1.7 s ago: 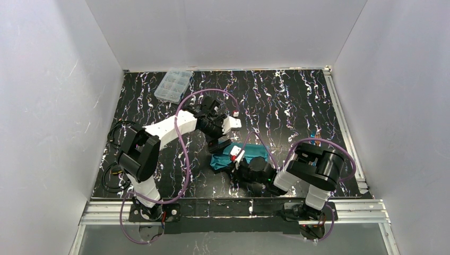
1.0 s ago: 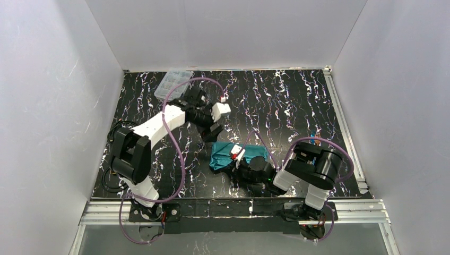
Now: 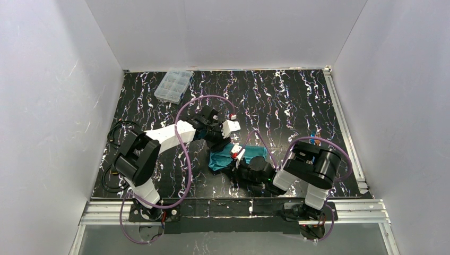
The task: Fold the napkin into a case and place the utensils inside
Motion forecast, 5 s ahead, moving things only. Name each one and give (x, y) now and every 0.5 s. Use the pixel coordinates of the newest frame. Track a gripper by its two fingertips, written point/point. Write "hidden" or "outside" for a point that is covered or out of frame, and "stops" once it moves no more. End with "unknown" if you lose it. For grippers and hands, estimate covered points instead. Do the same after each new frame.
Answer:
robot's right gripper: (223, 169)/(223, 168) (221, 169)/(222, 169) (221, 167)/(222, 167) (223, 168)/(224, 168) (227, 163)/(227, 163) (227, 159)/(228, 159) (228, 156)/(228, 156) (229, 156)/(229, 156) (226, 157)/(226, 157) stops

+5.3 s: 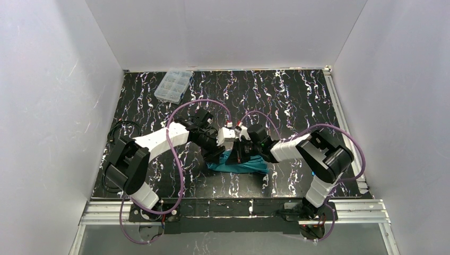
robot's right gripper: (226, 162)/(227, 162) (228, 163)/(228, 163) (226, 160)/(226, 159) (225, 161)/(226, 161) (225, 162)/(226, 162) (224, 162)/(226, 161) (219, 163)/(227, 153) (220, 164)/(227, 152) (220, 163)/(226, 153) (220, 164)/(227, 152) (222, 157)/(232, 145)

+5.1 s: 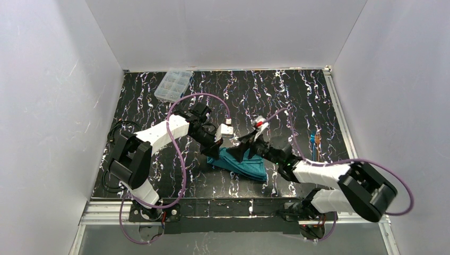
robot's left gripper: (219, 159)/(219, 159) (219, 159)/(219, 159) (219, 159)/(219, 159) (219, 159)/(219, 159) (219, 159)/(219, 159) (218, 159)/(218, 159) (218, 154)/(219, 157) (217, 148)/(217, 150) (219, 156)/(219, 157) stops
robot's right gripper: (227, 148)/(239, 138) (235, 146)/(246, 138) (225, 166)/(235, 152) (217, 166)/(223, 155) (219, 164)/(222, 158) (220, 162)/(222, 158) (221, 160)/(221, 160) stops

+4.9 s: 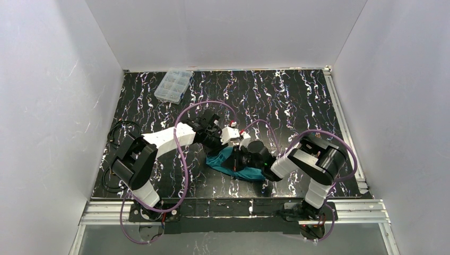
robot's left gripper: (217, 153)/(218, 155) (216, 155)/(217, 158) (215, 154)/(215, 154) (216, 146)/(218, 150) (213, 120)/(222, 139) (214, 140)/(219, 159) (215, 143)/(218, 158) (217, 146)/(219, 154) (216, 147)/(218, 153) (212, 144)/(214, 148) (212, 145)/(215, 151)

